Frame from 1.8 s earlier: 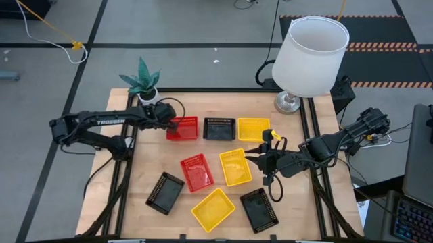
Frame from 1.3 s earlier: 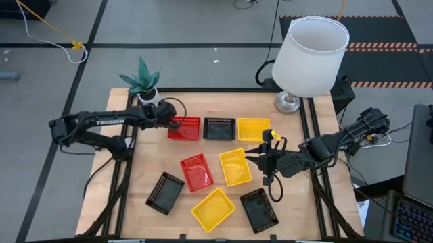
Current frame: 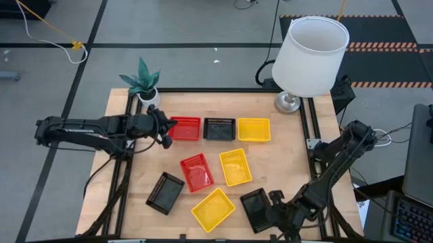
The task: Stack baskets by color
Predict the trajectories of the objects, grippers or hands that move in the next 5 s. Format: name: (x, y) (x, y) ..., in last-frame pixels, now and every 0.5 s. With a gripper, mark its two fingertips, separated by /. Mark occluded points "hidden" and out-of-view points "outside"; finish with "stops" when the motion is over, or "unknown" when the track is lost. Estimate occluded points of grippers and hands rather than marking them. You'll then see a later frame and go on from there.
black plastic basket: (259, 210) (259, 210) (259, 210) (262, 208) (266, 206) (264, 196) (254, 179) (239, 157) (233, 159) stops
robot's left gripper: (178, 122)/(178, 123) (178, 123)/(179, 124) (178, 123)/(179, 124) (180, 122)/(181, 123) (185, 125)/(186, 126) (193, 131)/(193, 132) (193, 131)/(193, 132) (199, 144)/(198, 153) (217, 161)/(215, 172) stops
robot's right gripper: (273, 226)/(272, 222) (272, 234)/(268, 224) (271, 228)/(269, 224) (276, 224)/(276, 224) (282, 212)/(282, 212) (280, 204)/(280, 204) (275, 186)/(275, 186) (259, 164)/(259, 164) (248, 162)/(248, 162) stops

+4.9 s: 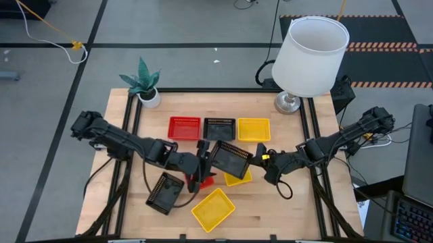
black plastic basket: (230, 159) (231, 158) (229, 151) (227, 140) (225, 128) (225, 132) (227, 133) (227, 133) (227, 133) (226, 132) (225, 127)
robot's left gripper: (219, 163)/(216, 173) (218, 161)/(216, 168) (216, 162)/(216, 162) (216, 150)/(216, 151) (217, 140)/(217, 141) (217, 144)/(217, 144) (221, 144)/(221, 145) (221, 144)/(221, 146) (222, 144)/(222, 146) (214, 137)/(216, 148) (181, 129)/(186, 138)
robot's right gripper: (248, 162)/(248, 162) (248, 160)/(248, 160) (248, 160)/(247, 160) (247, 159)/(245, 152) (240, 153)/(241, 145) (231, 152)/(232, 144) (233, 147)/(234, 139) (235, 145)/(235, 141) (235, 143)/(235, 143) (236, 143)/(236, 142) (232, 135)/(232, 135)

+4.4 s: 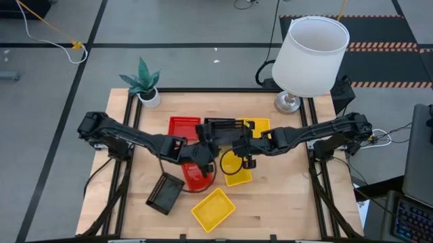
black plastic basket: (227, 133) (225, 128) (222, 124) (218, 122) (218, 122) (218, 122) (218, 123) (219, 123) (219, 124) (220, 126) (220, 128)
robot's left gripper: (219, 138)/(220, 148) (185, 129)/(190, 139) (176, 133)/(181, 142) (182, 138)/(185, 148) (186, 142)/(186, 143) stops
robot's right gripper: (236, 143)/(236, 142) (232, 138)/(232, 137) (228, 133)/(228, 133) (225, 131)/(225, 131) (225, 131)/(225, 131) (224, 131)/(224, 131) (224, 133)/(224, 132) (225, 132)/(226, 132) (225, 133)/(225, 132) (225, 134)/(225, 133) (225, 137)/(225, 135)

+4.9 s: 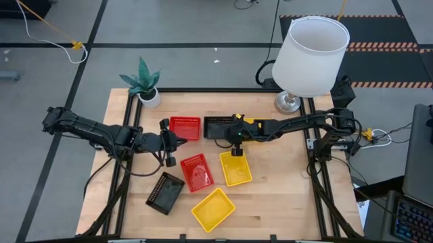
robot's right gripper: (225, 137)/(225, 135) (225, 136)/(225, 131) (227, 136)/(228, 135) (227, 139)/(227, 139) (227, 138)/(227, 138) (229, 137)/(229, 137) (235, 138)/(235, 138) (234, 142)/(234, 142) stops

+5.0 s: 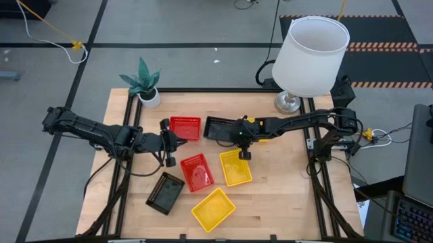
black plastic basket: (221, 129) (221, 128) (221, 128) (221, 128) (221, 128) (221, 128) (221, 127) (221, 127) (221, 122) stops
black plastic basket: (221, 130) (221, 128) (221, 128) (221, 128) (221, 128) (221, 128) (221, 128) (221, 128) (221, 122) stops
robot's right gripper: (233, 144)/(233, 144) (234, 140)/(234, 140) (233, 137)/(233, 137) (236, 135)/(236, 135) (235, 135)/(235, 135) (235, 135)/(235, 135) (219, 135)/(219, 135) (207, 137)/(207, 137) (208, 138)/(208, 138) (220, 123)/(220, 123) (218, 130)/(218, 130)

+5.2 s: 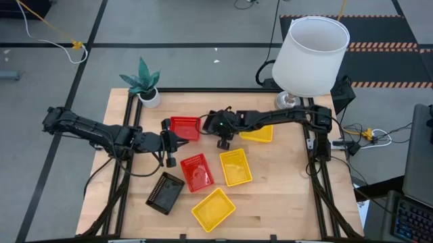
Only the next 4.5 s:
robot's left gripper: (189, 141)/(189, 142) (189, 141)/(189, 142) (189, 141)/(189, 142) (189, 141)/(189, 142) (189, 141)/(189, 142) (189, 141)/(189, 142) (189, 141)/(189, 142) (190, 140)/(190, 142) (194, 145)/(194, 146) (213, 162)/(213, 164)
robot's right gripper: (216, 133)/(216, 133) (214, 137)/(214, 137) (224, 142)/(224, 142) (226, 149)/(226, 149) (228, 146)/(228, 146) (231, 142)/(231, 142) (233, 140)/(233, 140) (219, 136)/(219, 136) (242, 167)/(242, 167) (250, 178)/(250, 178)

